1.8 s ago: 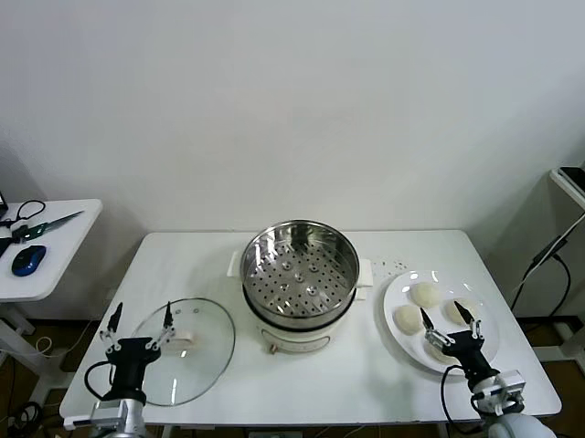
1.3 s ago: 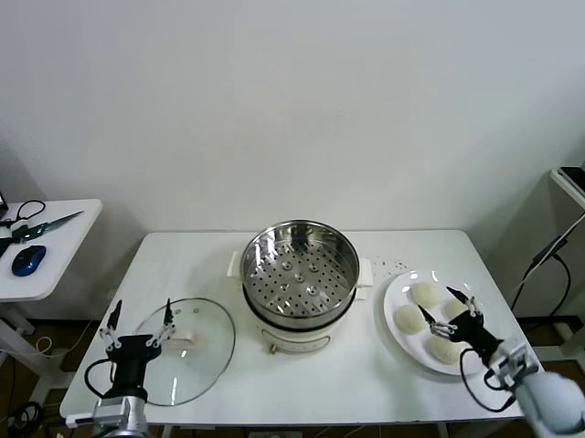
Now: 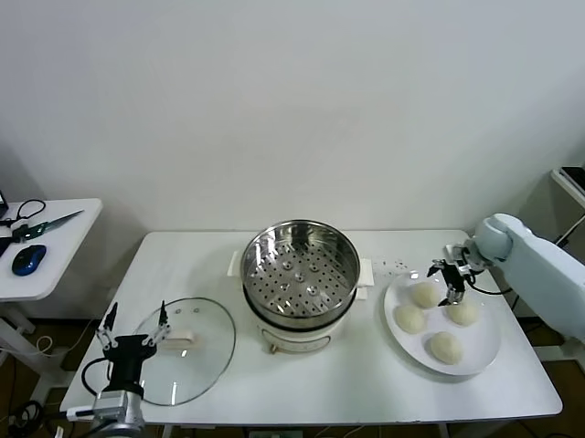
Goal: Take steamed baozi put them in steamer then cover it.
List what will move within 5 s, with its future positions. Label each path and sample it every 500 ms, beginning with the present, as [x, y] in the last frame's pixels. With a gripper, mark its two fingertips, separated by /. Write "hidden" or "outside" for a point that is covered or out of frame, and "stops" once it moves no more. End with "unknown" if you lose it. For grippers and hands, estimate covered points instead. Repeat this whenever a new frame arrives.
white steamed baozi: [425, 295] [425, 295] [423, 295] [411, 267] [399, 239] [340, 218] [307, 235] [299, 250] stops
robot's right gripper: [429, 280]/[439, 309] [425, 285]/[436, 313] [424, 287]/[433, 311] [421, 276]/[431, 299] [380, 219]/[398, 240] [313, 211]/[341, 221] [289, 241]/[317, 242] [286, 256]/[316, 255] [288, 244]/[321, 245] [336, 213]/[364, 236] [403, 257]/[414, 290]

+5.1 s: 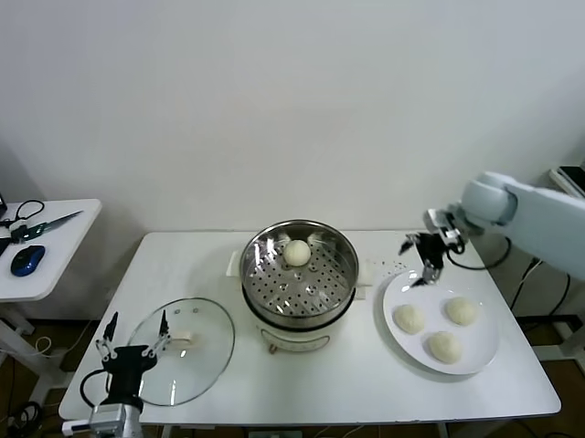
white steamed baozi: [409, 318] [409, 318] [409, 318] [408, 295] [407, 272] [349, 217] [294, 245] [277, 273] [275, 281] stops
robot's left gripper: [117, 312]/[163, 309] [115, 318]/[162, 315] [116, 321]/[163, 318] [118, 322]/[164, 319] [122, 320]/[168, 318] [134, 318]/[180, 317] [134, 318]/[180, 317] [135, 319]/[181, 318] [136, 319]/[181, 318] [136, 317]/[181, 316] [131, 316]/[177, 315]
robot's right gripper: [409, 269]/[419, 301] [416, 300]/[423, 331] [409, 307]/[415, 337] [412, 307]/[417, 331] [400, 250]/[403, 274] [337, 208]/[339, 234] [285, 239]/[288, 265] [275, 267]/[279, 293] [276, 263]/[281, 294] [327, 238]/[337, 269] [404, 275]/[416, 309]

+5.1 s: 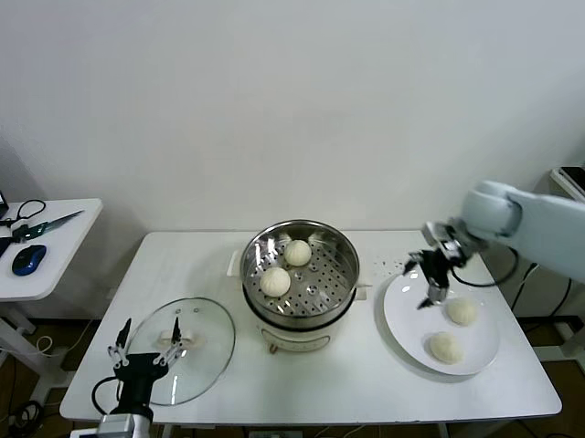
white steamed baozi: [445, 347] [445, 347] [445, 346] [443, 342] [432, 310] [390, 252] [326, 259] [306, 297] stops
robot's left gripper: [130, 318]/[176, 316] [129, 322]/[175, 320] [132, 326]/[177, 324] [133, 326]/[178, 325] [133, 328]/[179, 326] [133, 330]/[179, 329] [130, 334]/[176, 332] [128, 339]/[174, 337] [129, 339]/[174, 337] [133, 336]/[178, 334] [128, 332]/[174, 331]
robot's right gripper: [415, 286]/[427, 320] [443, 325]/[456, 360] [444, 333]/[458, 367] [442, 334]/[454, 362] [426, 291]/[445, 316] [371, 236]/[400, 249] [309, 267]/[340, 269] [292, 302]/[322, 299] [287, 298]/[323, 295] [319, 246]/[352, 262] [399, 244]/[416, 275]

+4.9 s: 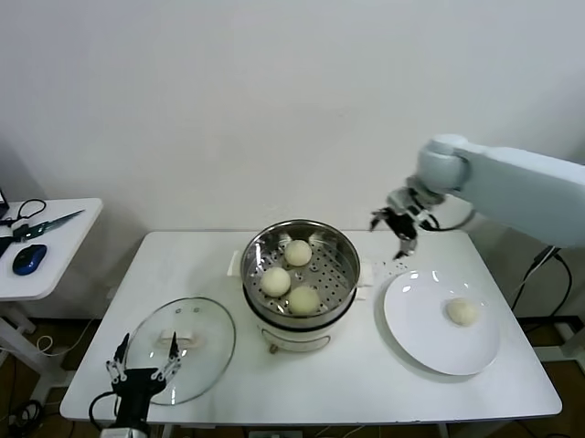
white steamed baozi: [462, 311] [462, 311] [462, 311] [462, 311] [458, 306] [424, 267] [366, 231] [330, 244] [331, 265] stops
robot's left gripper: [129, 333]/[175, 331] [129, 335]/[175, 334] [131, 339]/[176, 339] [132, 340]/[177, 340] [132, 341]/[177, 340] [144, 338]/[188, 340] [158, 334]/[201, 337] [159, 334]/[203, 337] [160, 332]/[203, 336] [161, 329]/[204, 333] [160, 326]/[204, 330]
robot's right gripper: [384, 237]/[403, 267] [443, 277]/[456, 308] [464, 296]/[475, 326] [461, 299]/[472, 329] [461, 301]/[469, 326] [425, 258]/[429, 282] [359, 221]/[364, 246] [330, 238]/[336, 263] [332, 259]/[339, 283] [328, 253]/[337, 282] [328, 228]/[335, 259]

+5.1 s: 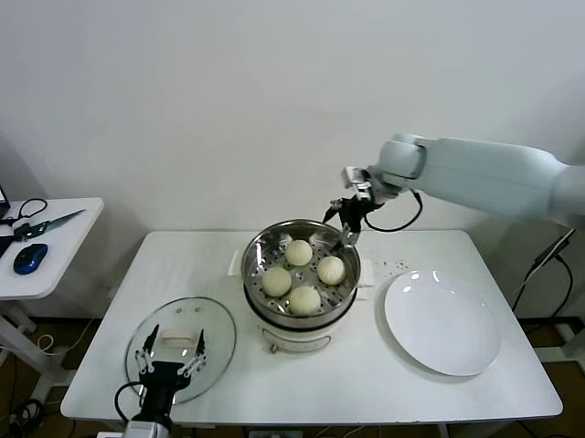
glass lid with white handle: [180, 351] [180, 351] [180, 351] [180, 351] [180, 351] [180, 351] [180, 350] [180, 347] [177, 345] [163, 331] [167, 309]
robot's left gripper: [159, 324]/[202, 328] [154, 315]/[197, 320] [148, 307]/[192, 313] [141, 307]/[179, 323] [169, 315]/[181, 340] [180, 318]/[183, 342] [182, 306]/[185, 328] [183, 309]/[185, 321] [183, 314]/[183, 316] [172, 300]/[173, 302] [151, 275]/[152, 277]
robot's right gripper: [326, 221]/[332, 253] [340, 199]/[329, 230] [382, 204]/[358, 227] [413, 239]/[384, 254] [434, 276]/[403, 287] [435, 289]/[404, 300] [433, 296]/[402, 307] [429, 298]/[399, 310] [426, 299]/[396, 311] [428, 295]/[399, 307] [426, 291]/[397, 305]

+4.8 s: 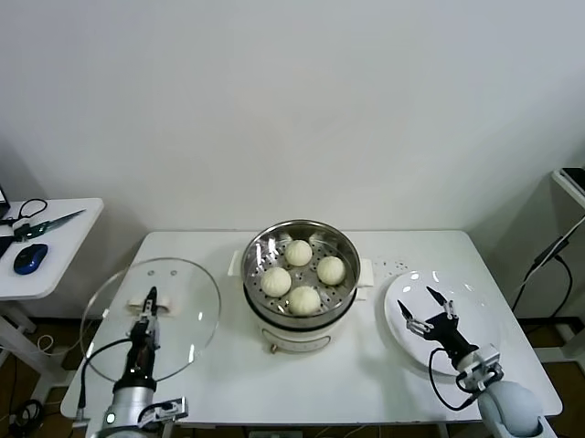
glass lid with white handle: [151, 320] [190, 292] [231, 270] [273, 267] [299, 266] stops
robot's left gripper: [156, 287]/[157, 289] [175, 255]/[176, 258] [241, 234]/[242, 237] [290, 229]/[290, 231] [303, 232]/[303, 234] [304, 234]/[304, 236] [304, 234]/[304, 237] [302, 236]/[302, 238] [298, 231]/[300, 247] [278, 233]/[287, 260] [206, 245]/[234, 267]
robot's right gripper: [427, 293]/[398, 306] [425, 289]/[396, 303] [435, 289]/[406, 302] [443, 291]/[413, 303] [444, 293]/[415, 305] [444, 293]/[414, 306] [443, 295]/[414, 307] [444, 293]/[415, 306] [447, 287]/[417, 299] stops

